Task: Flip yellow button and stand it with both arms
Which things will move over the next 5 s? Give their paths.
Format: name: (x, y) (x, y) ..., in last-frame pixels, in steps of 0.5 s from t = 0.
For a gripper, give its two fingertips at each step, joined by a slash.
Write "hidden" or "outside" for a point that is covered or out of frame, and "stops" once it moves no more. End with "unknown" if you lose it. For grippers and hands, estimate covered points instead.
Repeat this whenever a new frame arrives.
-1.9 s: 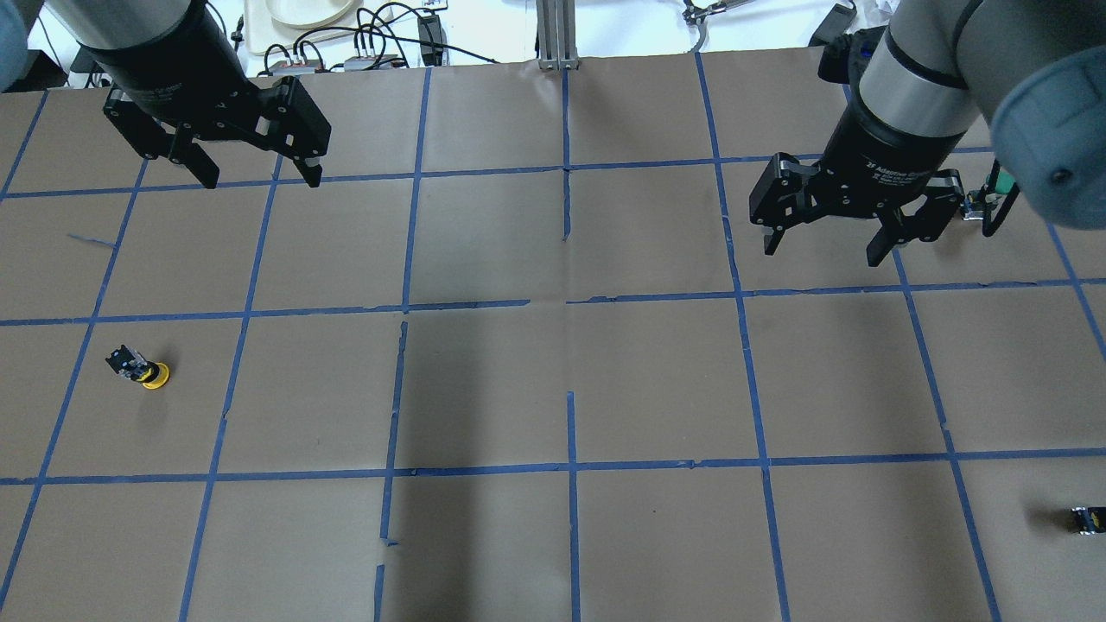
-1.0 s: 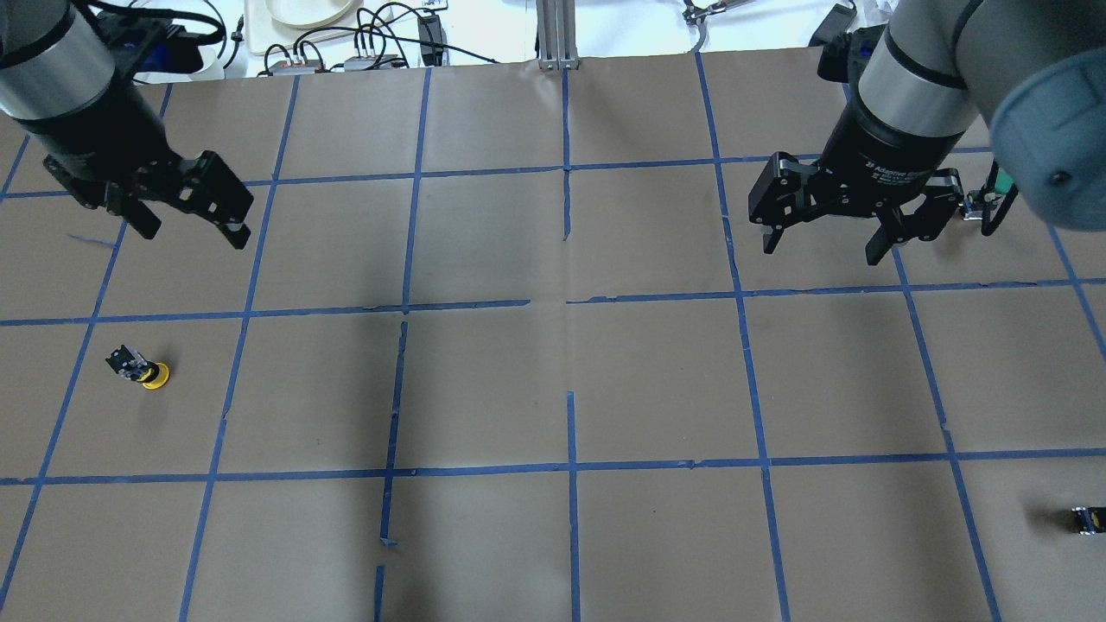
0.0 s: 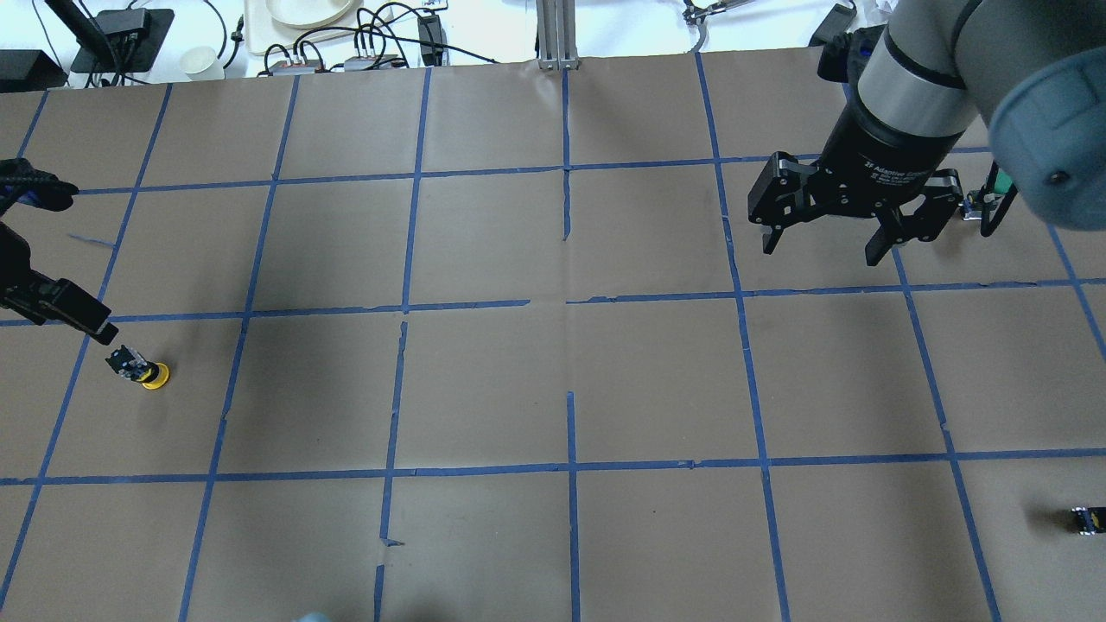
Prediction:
yellow push button: (138, 368) (138, 368) (138, 368) (138, 368) (138, 368) (138, 368) (141, 362) (179, 335) (283, 272) (403, 219) (485, 165)
robot's left gripper: (48, 319)/(110, 336) (59, 346)/(112, 369) (88, 332)/(127, 367) (109, 336)/(142, 372) (115, 347)/(143, 378) (116, 357)/(136, 380) (119, 353)/(133, 371) (168, 328)/(180, 346) (252, 263)/(263, 275) (380, 226)/(399, 219) (471, 178)/(487, 154)
robot's right gripper: (769, 244)/(863, 257) (776, 242)/(871, 255) (780, 245)/(876, 257) (783, 214)/(878, 227) (771, 218)/(863, 231) (773, 219)/(865, 229) (775, 222)/(867, 232) (775, 226)/(866, 236) (771, 229)/(862, 241) (734, 193)/(814, 237) (700, 120)/(746, 204)

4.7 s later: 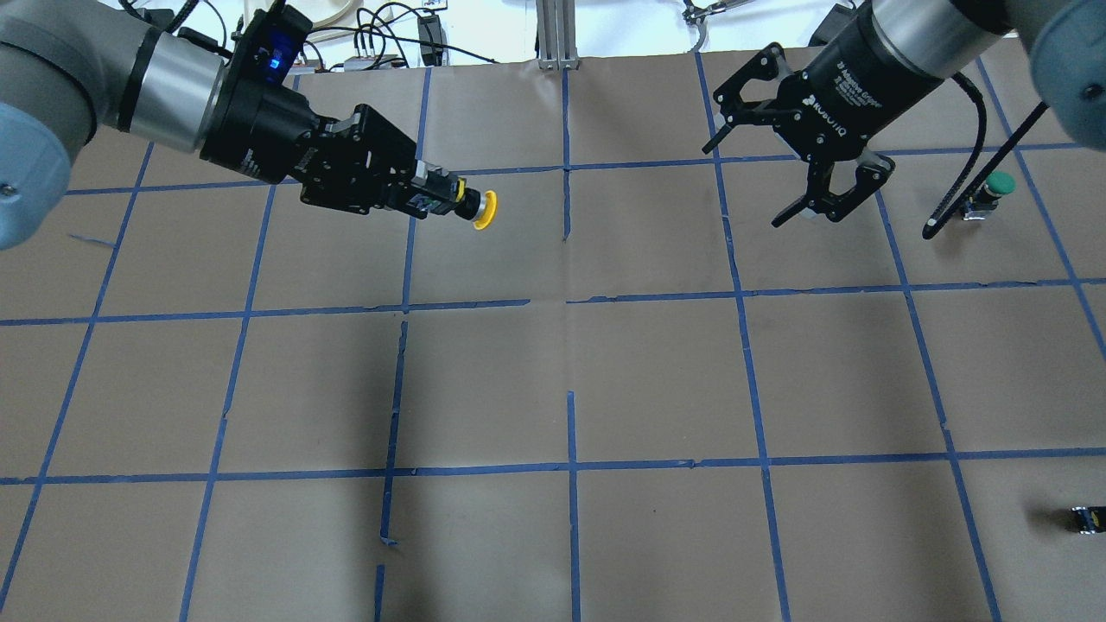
yellow push button: (453, 197) (507, 143) (559, 90) (571, 65) (572, 71) (572, 71) (572, 74) (572, 76) (576, 77) (583, 77) (593, 77)
robot's left gripper: (428, 209)/(447, 194) (495, 158)/(507, 129) (543, 114)/(548, 77) (558, 92)/(559, 52) (559, 99)/(559, 61) (559, 99)/(559, 62) (559, 98)/(559, 61) (560, 105)/(560, 70) (560, 106)/(560, 72) (556, 128)/(557, 76) (540, 142)/(540, 55)
robot's right gripper: (711, 157)/(776, 222) (685, 96)/(722, 187) (650, 34)/(671, 141) outside/(653, 114) outside/(644, 100) (612, 11)/(625, 133) (599, 32)/(608, 124) (592, 36)/(598, 106) (590, 45)/(595, 98) (592, 44)/(596, 97) (606, 43)/(610, 96)

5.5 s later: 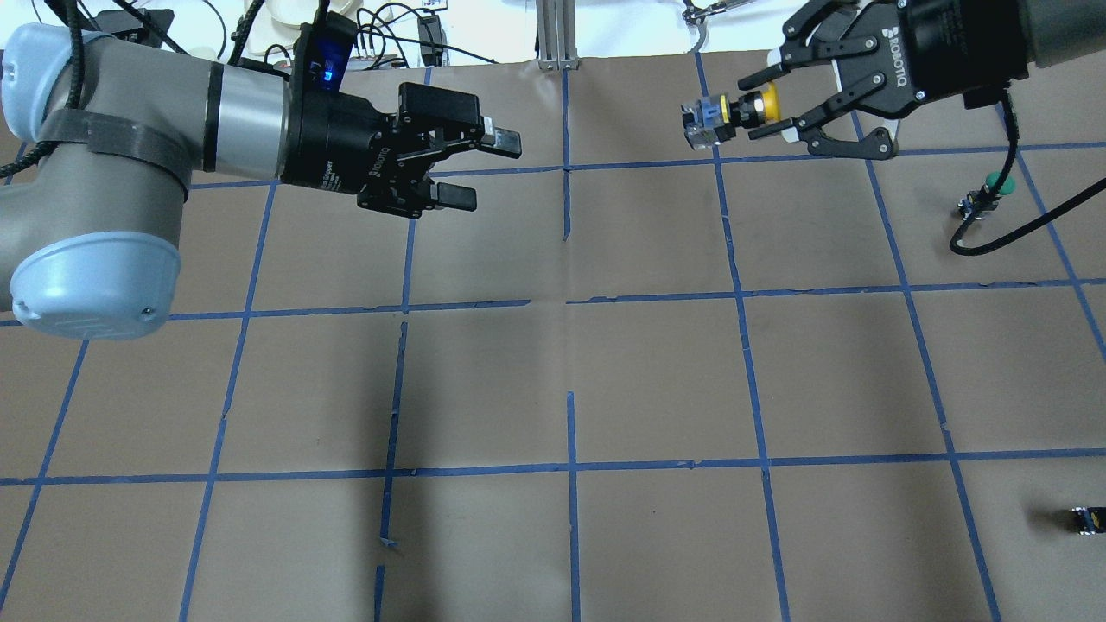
yellow push button: (729, 116) (810, 186) (914, 246) (1017, 300) (1031, 310) (1029, 317) (1028, 324) stops
robot's left gripper: (482, 196)/(521, 146) (389, 219)/(449, 190) (280, 210)/(358, 193) (235, 232)/(322, 221) (229, 229)/(316, 223) (206, 232)/(296, 231) (209, 229)/(299, 227) (220, 208)/(308, 204) stops
robot's right gripper: (732, 78)/(739, 122) (816, 175)/(838, 204) (936, 249)/(963, 271) (1019, 294)/(1045, 315) (1027, 301)/(1050, 322) (1028, 308)/(1050, 329) (1028, 308)/(1051, 331) (1028, 300)/(1067, 337) (1054, 266)/outside (1032, 215)/outside (948, 178)/(1047, 200)

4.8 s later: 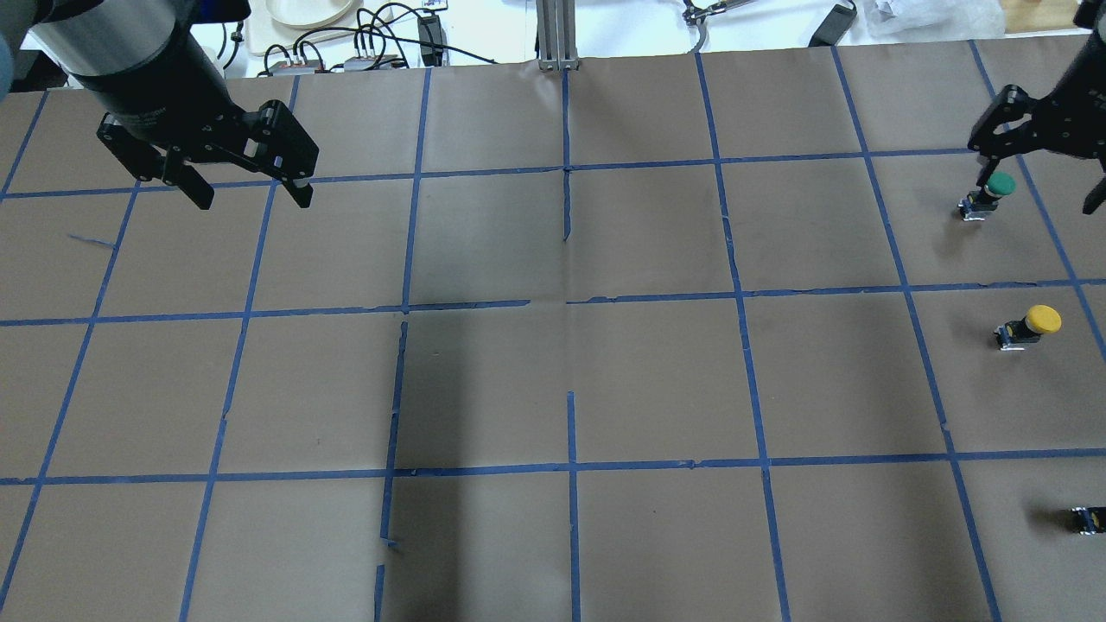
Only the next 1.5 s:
robot's right gripper: (992, 184)/(1088, 212) (843, 205)/(940, 217) (793, 231)/(889, 242) (809, 253)/(908, 260)

